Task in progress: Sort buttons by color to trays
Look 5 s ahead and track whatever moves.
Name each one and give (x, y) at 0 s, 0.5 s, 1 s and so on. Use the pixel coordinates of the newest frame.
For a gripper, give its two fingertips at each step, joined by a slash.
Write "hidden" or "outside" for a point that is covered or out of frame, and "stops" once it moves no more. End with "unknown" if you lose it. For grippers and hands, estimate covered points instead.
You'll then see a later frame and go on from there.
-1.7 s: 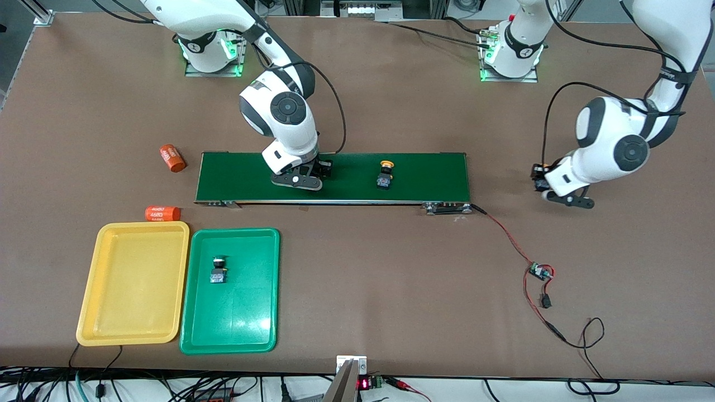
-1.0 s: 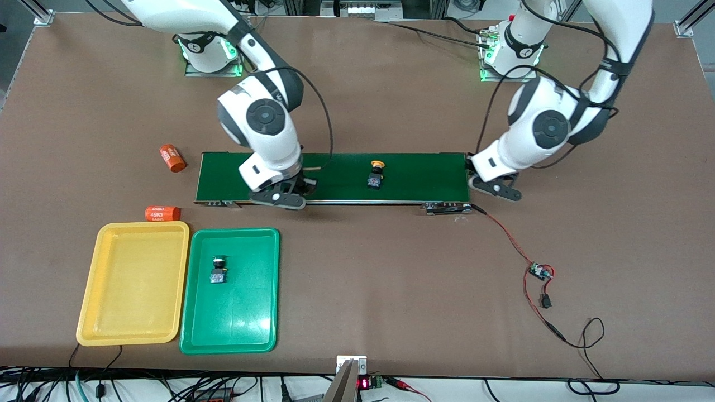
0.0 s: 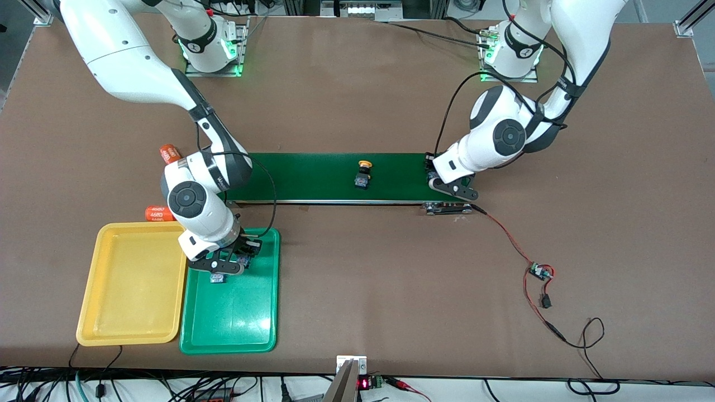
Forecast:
yellow push button: (363, 174) (356, 174) (350, 174) (343, 174) (337, 174) (330, 174) (323, 174) (317, 175) (311, 178) (288, 187) (201, 225)
yellow push button: (435, 170) (436, 173) (432, 175) (426, 175) (419, 175) (412, 175) (405, 175) (398, 175) (392, 175) (386, 175) (379, 175)
robot's left gripper: (427, 170)/(439, 174) (432, 175)/(447, 179) (452, 192)/(481, 198) (517, 210)/(549, 209) (580, 215)/(618, 211) (616, 195)/(659, 191) (615, 187)/(658, 184) (610, 175)/(652, 172) (625, 170)/(669, 167) (625, 167)/(669, 164) (638, 165)/(681, 160)
robot's right gripper: (238, 253)/(251, 255) (235, 253)/(248, 255) (226, 254)/(256, 258) (233, 226)/(265, 231) (256, 189)/(287, 196) (287, 175)/(317, 182) (294, 175)/(324, 181) (299, 175)/(327, 180) (304, 180)/(317, 182) (273, 198)/(287, 199) (195, 229)/(210, 230)

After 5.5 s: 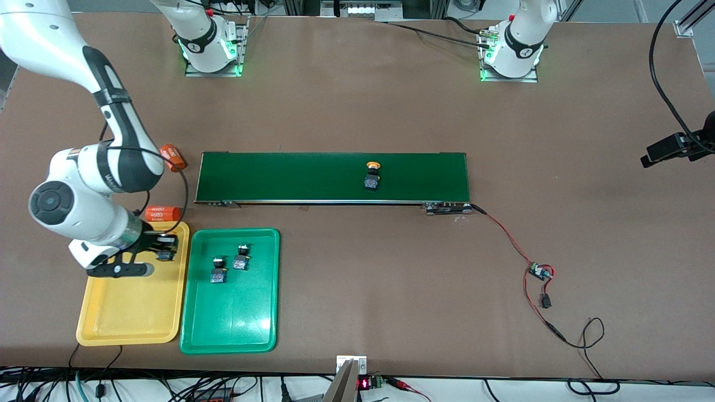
yellow push button: (165, 247) (142, 259) stops
yellow push button: (372, 175) (366, 175) (359, 175) (352, 175) (345, 175) (338, 175) (332, 175) (325, 175) (318, 175) (311, 175) (304, 175)
robot's left gripper: (644, 163)/(686, 158) (649, 165)/(691, 158) (647, 165)/(688, 159) (647, 165)/(689, 159) (626, 164)/(670, 161) (639, 164)/(683, 160) (646, 164)/(689, 159) stops
robot's right gripper: (159, 251)/(173, 250) (134, 263)/(148, 263) (133, 264)/(148, 264) (129, 264)/(151, 264) (143, 251)/(174, 249) (173, 217)/(206, 217) (225, 186)/(256, 190) (267, 169)/(297, 174) (282, 167)/(311, 173) (283, 169)/(313, 175) (282, 173)/(311, 177)

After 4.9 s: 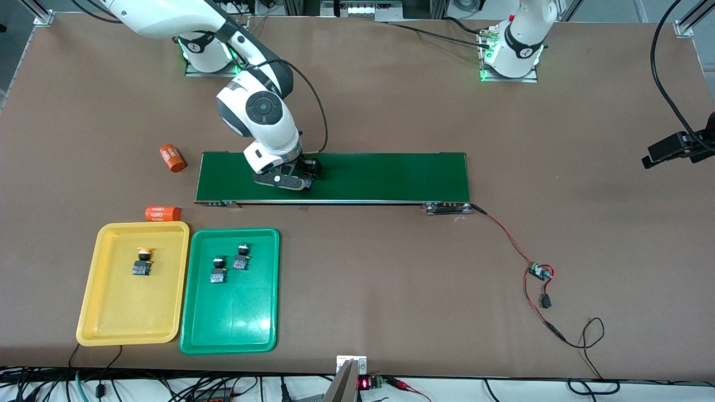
yellow push button: (306, 175) (299, 174) (282, 186) (232, 213) (175, 244) (161, 257) (166, 260) stops
robot's left gripper: (645, 164)/(689, 159) (645, 164)/(688, 159) (649, 156)/(691, 150) (654, 153)/(696, 146) (656, 152)/(698, 145) (653, 152)/(695, 145) (652, 152)/(695, 145) (653, 152)/(695, 145) (648, 152)/(690, 146) stops
robot's right gripper: (282, 171)/(311, 176) (285, 178)/(305, 181) (279, 190)/(291, 192) (229, 216)/(243, 217) (160, 245)/(174, 246) (157, 259)/(171, 259) (155, 259)/(171, 260) (145, 260)/(176, 260) (124, 252)/(157, 254) (71, 212)/(111, 216) (27, 148)/(73, 150)

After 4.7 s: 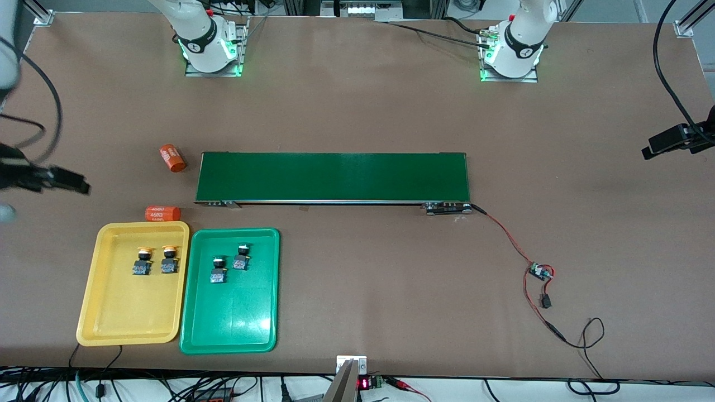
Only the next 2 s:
robot's right gripper: (44, 188)/(87, 190) (34, 137)/(78, 139) (44, 127)/(87, 129) stops

